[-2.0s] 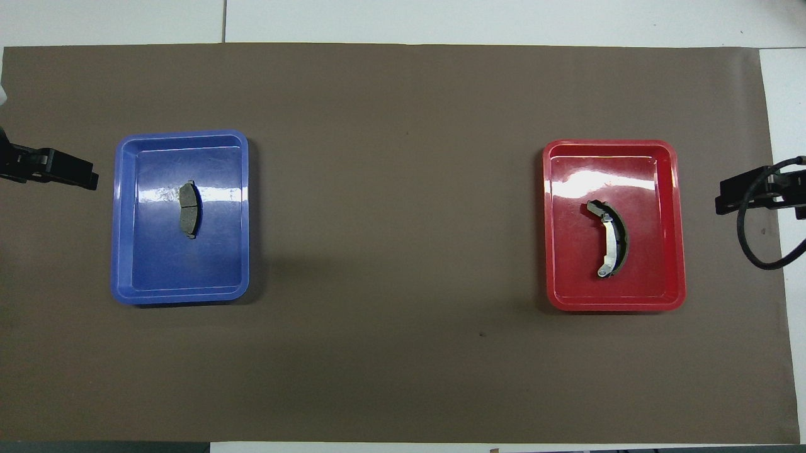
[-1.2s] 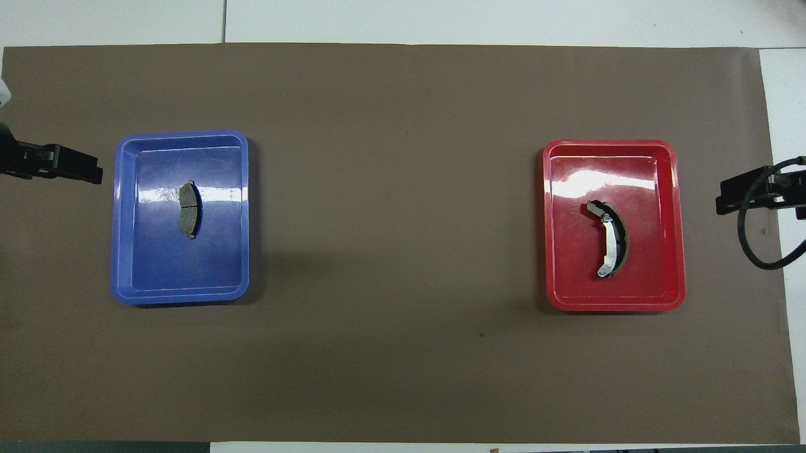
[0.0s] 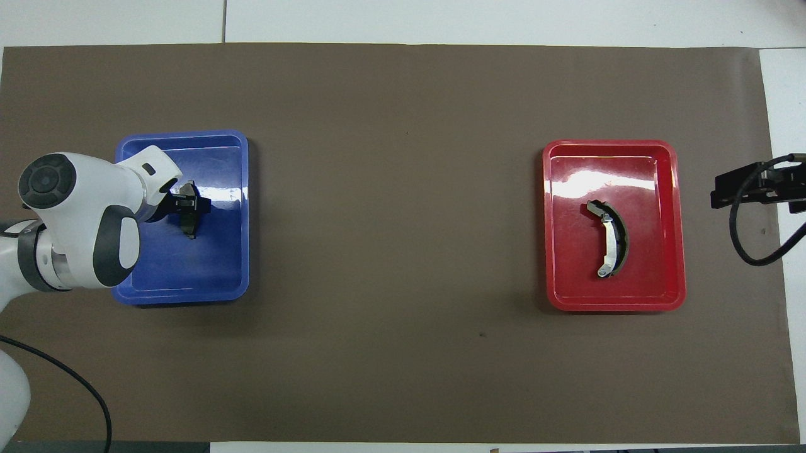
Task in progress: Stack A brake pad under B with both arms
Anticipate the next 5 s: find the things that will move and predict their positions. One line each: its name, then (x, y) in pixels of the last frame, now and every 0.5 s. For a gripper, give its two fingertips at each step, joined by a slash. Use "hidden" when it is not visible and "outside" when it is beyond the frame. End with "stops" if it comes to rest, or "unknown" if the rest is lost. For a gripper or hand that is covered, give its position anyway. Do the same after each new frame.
small dark grey brake pad: (190, 209) (188, 211) (238, 200) (347, 225) (379, 223) (379, 223) (379, 223) (379, 223) (379, 223) (379, 223) hidden
curved silver and black brake shoe: (609, 238) (609, 238) (609, 238) (609, 238) (609, 238) (608, 239) (610, 232) (564, 210) (471, 206) (411, 210) hidden
robot's left gripper: (201, 206)/(160, 205) (194, 211)/(175, 210) (250, 196)/(230, 197) (370, 222)/(351, 223) (392, 216)/(361, 217) (328, 196)/(279, 197) (192, 176)/(137, 179) (62, 188)/outside (49, 208)/outside stops
robot's right gripper: (791, 203)/(717, 199) (730, 208)/(671, 209) (645, 215)/(598, 218) (640, 228)/(596, 233) (635, 233)/(592, 238) (621, 235)/(601, 237) (627, 229)/(606, 231) (582, 200)/(560, 204) (470, 198)/(448, 200) (430, 204)/(410, 206) (404, 219)/(384, 222)

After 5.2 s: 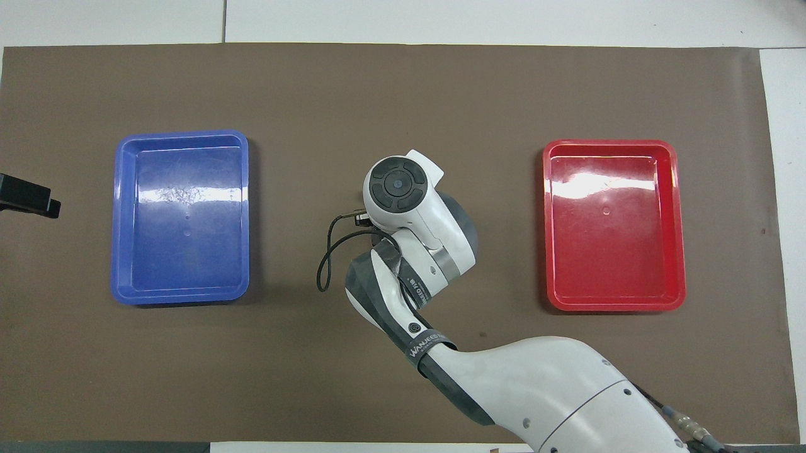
robot's right gripper: (403, 217)/(383, 220) (400, 214)/(381, 217) (400, 215)/(381, 218) (397, 220)/(377, 223) (397, 220)/(378, 223) (397, 220)/(378, 223) (410, 217)/(367, 223) (460, 180)/(412, 180) (585, 165)/(532, 160) (689, 179)/(631, 173) (768, 185)/(703, 176)

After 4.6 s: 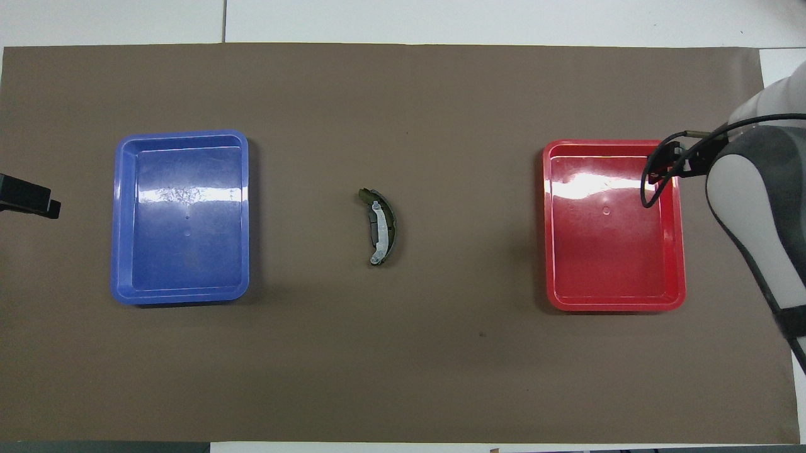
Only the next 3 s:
robot's right gripper: (712, 185)/(653, 177) (781, 189)/(714, 179) outside/(732, 199) (785, 203)/(710, 197) (790, 207)/(714, 201) stops

